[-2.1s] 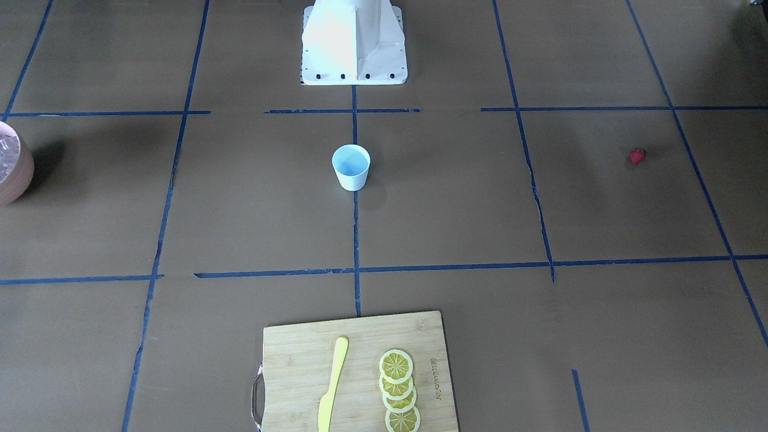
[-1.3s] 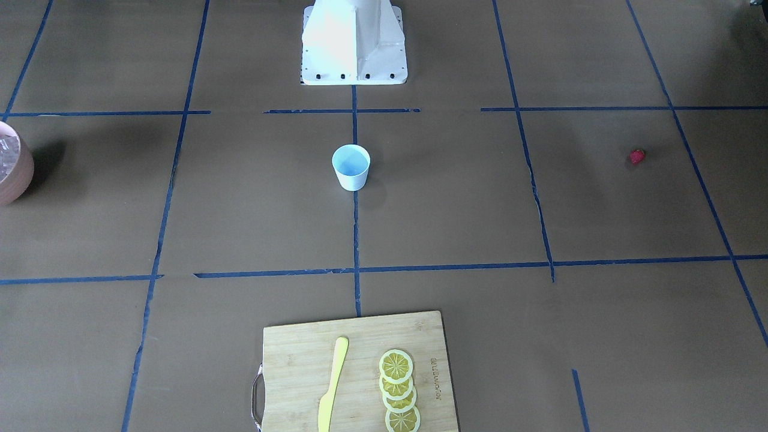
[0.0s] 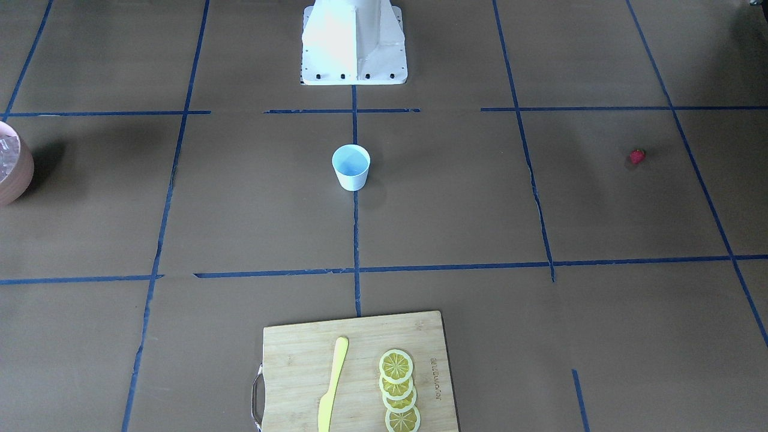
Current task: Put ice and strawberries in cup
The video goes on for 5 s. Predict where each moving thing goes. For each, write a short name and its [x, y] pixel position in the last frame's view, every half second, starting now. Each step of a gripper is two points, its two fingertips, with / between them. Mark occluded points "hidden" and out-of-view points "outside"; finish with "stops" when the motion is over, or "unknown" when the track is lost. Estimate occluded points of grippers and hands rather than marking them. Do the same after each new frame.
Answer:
black gripper: outside outside outside outside outside [319, 148]/[337, 145] [325, 151]/[350, 146] [330, 153]/[363, 146] [331, 153]/[372, 144] [329, 151]/[378, 140] [265, 143]/[319, 131]

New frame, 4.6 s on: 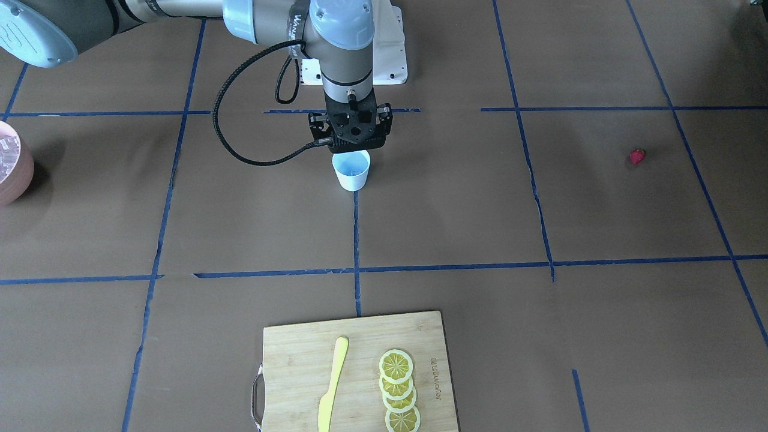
black gripper: [329, 150]/[379, 139] [250, 141]/[304, 129] [171, 133]/[230, 119] outside outside outside outside outside outside outside outside

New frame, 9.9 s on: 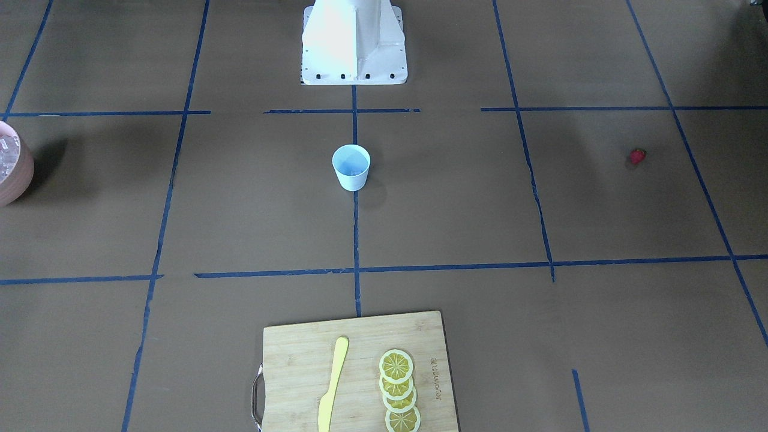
clear ice cube: hidden hidden hidden [249, 143] [307, 148] [349, 152] hidden hidden hidden hidden hidden
black gripper: outside outside outside [238, 146]/[258, 140] [297, 150]/[316, 146] [340, 153]/[361, 149] [337, 153]/[368, 145] [333, 153]/[376, 140] [284, 142]/[336, 131] [214, 129]/[273, 119] [68, 123]/[134, 111]

